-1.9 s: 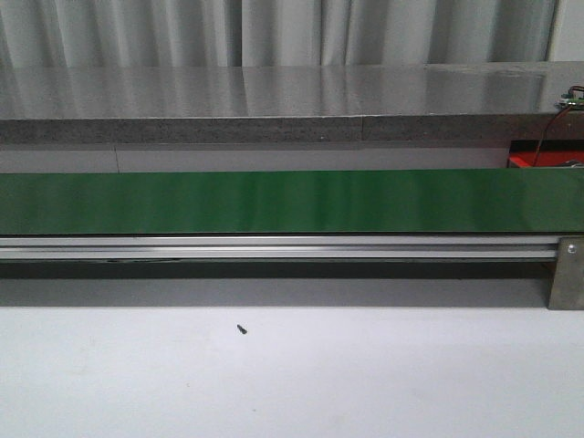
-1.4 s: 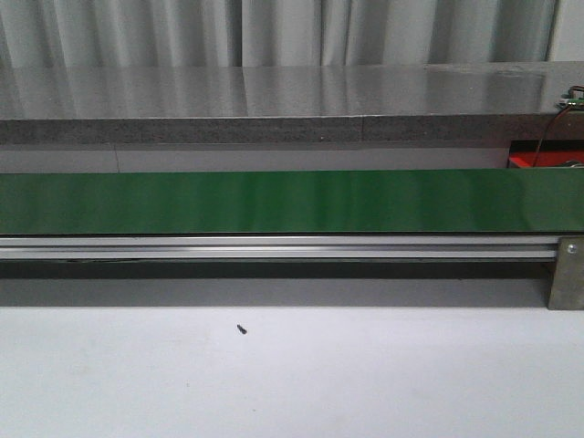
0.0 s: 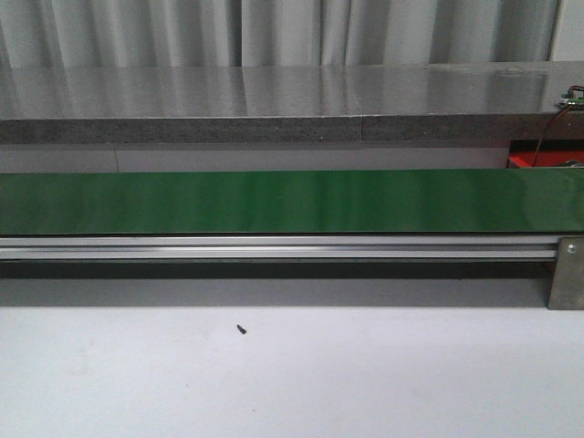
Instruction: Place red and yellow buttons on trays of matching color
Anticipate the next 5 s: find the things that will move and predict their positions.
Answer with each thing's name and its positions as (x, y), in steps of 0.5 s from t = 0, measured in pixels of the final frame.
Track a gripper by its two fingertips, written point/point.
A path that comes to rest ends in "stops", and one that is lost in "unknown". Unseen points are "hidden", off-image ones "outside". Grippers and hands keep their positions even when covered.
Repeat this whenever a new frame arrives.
yellow push button: hidden hidden hidden hidden (26, 168) (54, 168) (93, 167) (133, 167) (173, 166) (211, 166) (249, 165)

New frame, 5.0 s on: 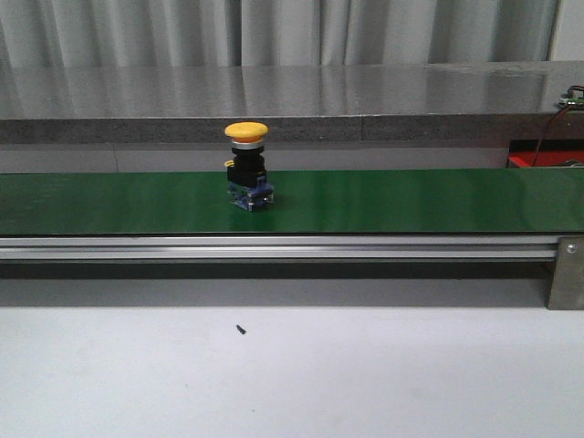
yellow push button: (248, 165) (287, 165) (325, 165) (362, 165) (398, 164) (436, 164) (476, 163) (516, 162) (552, 162) (577, 158) hidden
yellow push button: hidden hidden (0, 183) (10, 170) (38, 166) (72, 166) (110, 165) (146, 165) (181, 164) (217, 164) (253, 164)
robot's right gripper: outside outside outside outside outside outside outside (573, 74)/outside (518, 123)/(574, 126) (534, 144)/(565, 147) outside

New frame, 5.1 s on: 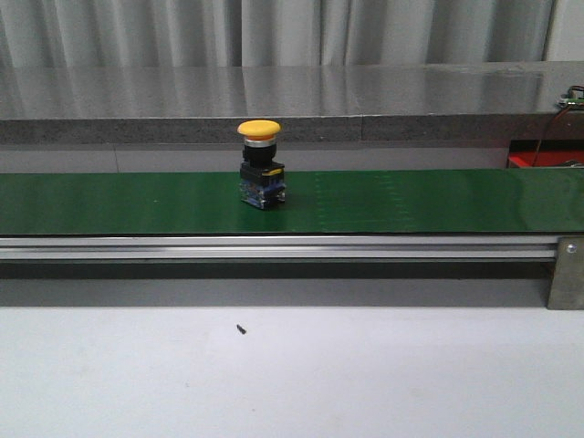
yellow push button: (261, 164) (299, 163) (338, 163) (374, 163) (413, 162) (455, 162) (496, 162) (530, 165) hidden hidden hidden
robot's right gripper: outside outside outside outside outside (516, 115)/(560, 113) (463, 134)/(502, 132) (495, 156)/(521, 153) outside outside outside

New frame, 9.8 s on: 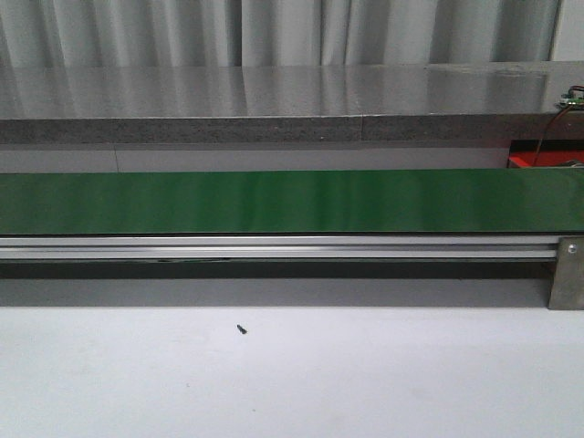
red push button: hidden hidden hidden hidden hidden hidden hidden hidden (4, 171) (26, 169) (62, 169)

